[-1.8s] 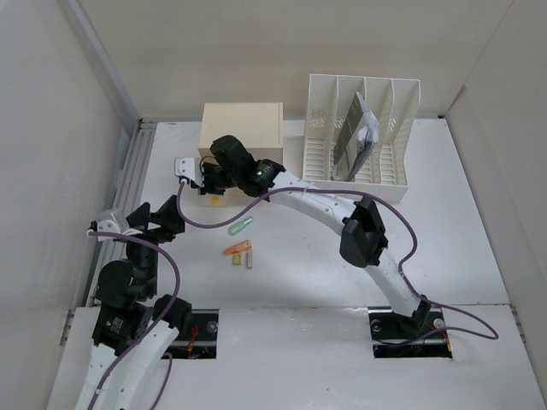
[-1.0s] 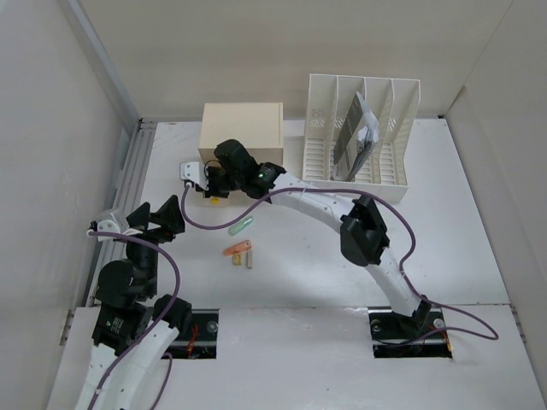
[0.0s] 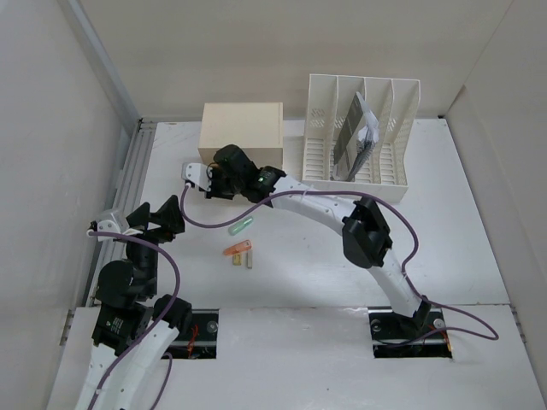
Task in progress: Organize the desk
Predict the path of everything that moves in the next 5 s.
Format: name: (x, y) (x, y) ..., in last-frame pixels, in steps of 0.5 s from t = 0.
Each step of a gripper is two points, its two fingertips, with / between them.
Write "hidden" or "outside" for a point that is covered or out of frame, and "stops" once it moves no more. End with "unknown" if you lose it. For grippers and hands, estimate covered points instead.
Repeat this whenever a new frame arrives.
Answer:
robot's left gripper: (148, 202)/(173, 195) (147, 202)/(172, 195) (147, 202)/(172, 195) (150, 202)/(177, 194) (223, 196)/(226, 194) (243, 192)/(248, 189) (252, 175)/(258, 171) (254, 173)/(260, 169) (253, 171)/(259, 166) (257, 179)/(262, 176) (255, 184)/(261, 180)
robot's right gripper: (211, 188)/(211, 188) (220, 176)/(220, 176) (222, 176)/(222, 176) (235, 204)/(237, 178) (293, 150)/(309, 124) (324, 137)/(324, 137) stops

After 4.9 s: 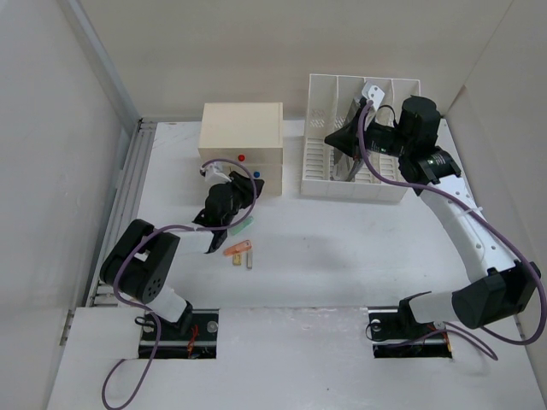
drawer with blue knob: (256, 173) (256, 173) (256, 173) (256, 173) (256, 175) (255, 181) stops
robot's left gripper: (256, 184)/(261, 180) (254, 181)/(261, 177) (252, 179)/(258, 174) (255, 175)/(259, 172) (255, 176)/(258, 174) (254, 192)/(257, 190) (246, 207)/(261, 198) (244, 204)/(260, 200) (200, 181)/(213, 183) (143, 207)/(162, 205) (146, 209)/(167, 207)
robot's right gripper: (324, 139)/(324, 139) (324, 139)/(324, 139) (324, 139)/(324, 139) (324, 140)/(324, 140) (323, 141)/(323, 141) (323, 142)/(323, 142) (321, 144)/(321, 144) (317, 155)/(321, 142) (271, 212)/(268, 200) (256, 248)/(250, 241) (256, 258)/(248, 252)

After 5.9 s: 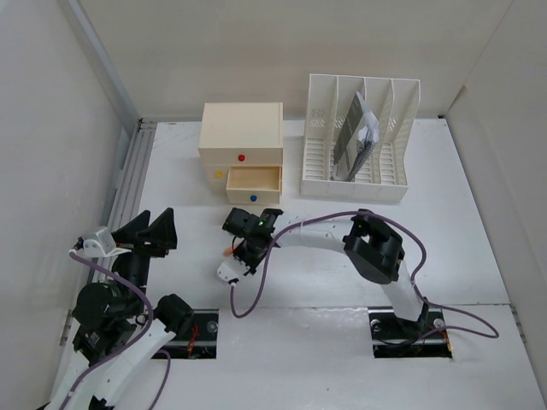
robot's right gripper: (249, 260)/(248, 258) (230, 200)/(230, 198) (251, 181)/(251, 179) (254, 179)/(255, 167) (240, 205)/(237, 197) (240, 252)/(236, 248) (241, 266)/(232, 260) (242, 264)/(232, 258) (240, 262)/(230, 257) (243, 264)/(235, 261) (242, 264)/(237, 262)

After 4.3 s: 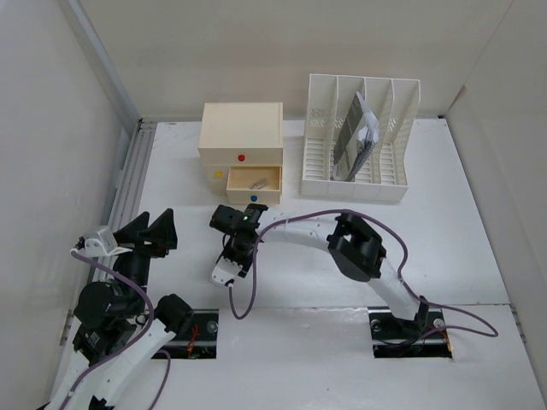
drawer with blue knob: (254, 184) (254, 184) (254, 184) (254, 184) (254, 184) (254, 184) (254, 183) (256, 175) stops
robot's left gripper: (147, 211)/(168, 208) (147, 211)/(168, 208) (147, 211)/(168, 208) (147, 211)/(168, 208) (147, 211)/(168, 208) (147, 211)/(168, 208) (147, 211)/(168, 208) (147, 211)/(168, 208) (148, 211)/(169, 208) (214, 204)/(229, 199) (240, 196)/(249, 191)
robot's right gripper: (243, 264)/(232, 259) (242, 264)/(237, 262) (238, 260)/(234, 256) (232, 191)/(231, 184) (251, 180)/(252, 174) (248, 178)/(248, 178) (246, 209)/(246, 209) (260, 183)/(260, 183) (260, 186)/(260, 186) (296, 143)/(301, 134) (311, 156)/(326, 126)

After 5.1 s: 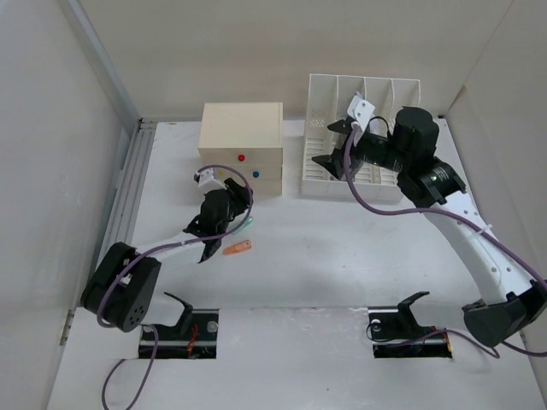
robot's left gripper: (239, 194)/(250, 189) (237, 192)/(245, 187) (241, 204)/(247, 198) (242, 200)/(248, 194) (242, 197)/(246, 190) (243, 196)/(246, 189) (244, 195)/(246, 189) (243, 196)/(246, 188) (244, 192)/(246, 186) (245, 190)/(246, 187) (244, 204)/(245, 201)
robot's right gripper: (312, 156)/(326, 128) (316, 152)/(325, 132) (315, 153)/(325, 134) (314, 154)/(323, 136) (312, 155)/(321, 137) (311, 156)/(320, 138) (310, 157)/(318, 139) (309, 158)/(317, 140) (307, 160)/(314, 142) stops

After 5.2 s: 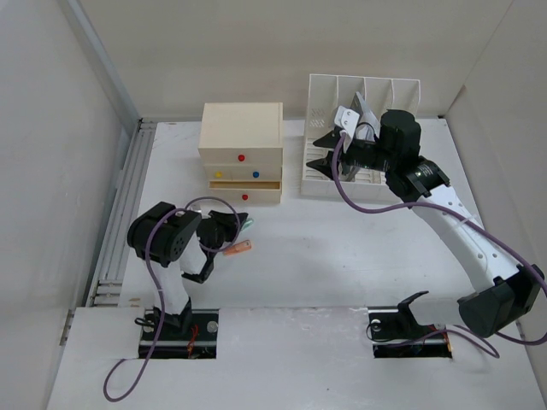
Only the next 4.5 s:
robot's left gripper: (245, 215)/(245, 213) (243, 220)/(247, 213) (238, 184)/(243, 176) (239, 182)/(242, 178) (241, 189)/(243, 185) (245, 212)/(247, 207) (243, 209)/(245, 203) (241, 206)/(243, 200) (241, 205)/(244, 199) (240, 211)/(242, 204)
robot's right gripper: (305, 162)/(312, 144) (305, 163)/(311, 145) (303, 165)/(309, 147) (303, 166)/(309, 148) (303, 167)/(308, 149) (302, 167)/(308, 150) (301, 168)/(306, 151) stops

